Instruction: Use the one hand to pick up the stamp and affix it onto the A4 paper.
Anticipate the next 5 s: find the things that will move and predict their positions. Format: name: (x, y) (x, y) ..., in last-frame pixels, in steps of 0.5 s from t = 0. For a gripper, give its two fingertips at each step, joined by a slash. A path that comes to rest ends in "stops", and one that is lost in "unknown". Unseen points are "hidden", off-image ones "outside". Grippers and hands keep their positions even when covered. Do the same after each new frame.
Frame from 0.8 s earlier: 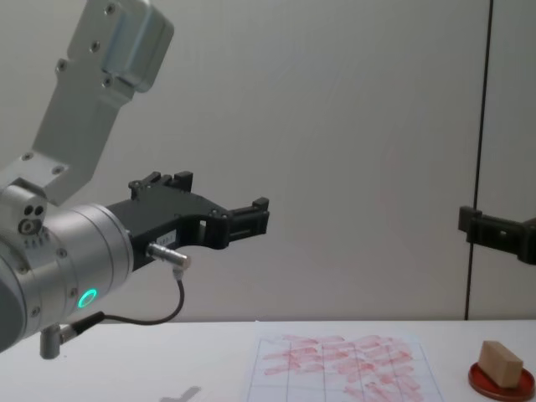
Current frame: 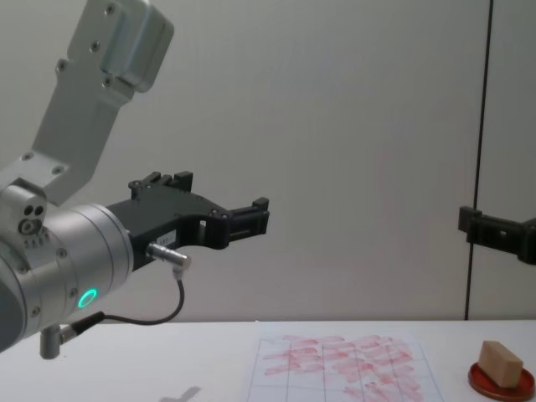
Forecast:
wooden block stamp: (500, 363) (500, 363) (500, 363) (500, 363) (500, 363) (500, 363) (500, 363) (503, 365) (509, 365) (504, 336) (476, 272)
round red ink pad: (501, 382) (501, 382) (501, 382) (501, 382) (501, 382) (501, 382) (501, 382) (505, 382) (512, 381) stops
robot's right gripper: (465, 222)/outside (459, 223)/(534, 212) (475, 247)/outside (487, 278)/outside (487, 307)/outside (489, 331)/outside (485, 350)/outside (498, 366)/(519, 365) (502, 373)/(518, 372) (497, 341)/(513, 340) (470, 266)/(486, 264)

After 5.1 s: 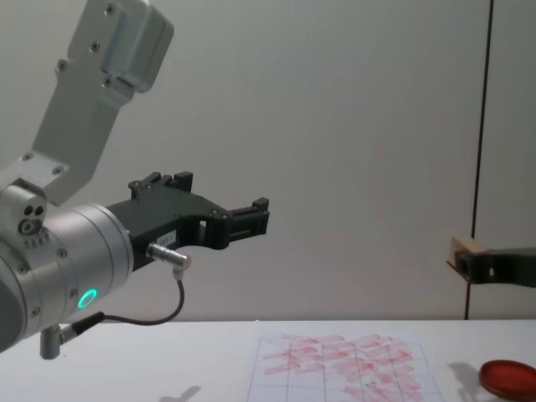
wooden block stamp: (469, 259) (417, 291) (388, 341) (376, 379) (375, 400) (376, 400) (384, 377) (406, 301) (428, 225) (506, 271) (524, 318)
robot's right gripper: (461, 261)/(477, 259) (412, 293)/(427, 291) (377, 352)/(392, 346) (369, 396)/(384, 387) outside outside (365, 397)/(380, 390) (357, 266)/(372, 262) (419, 231)/(435, 228) (497, 276)/(514, 273) (520, 323)/(534, 320)

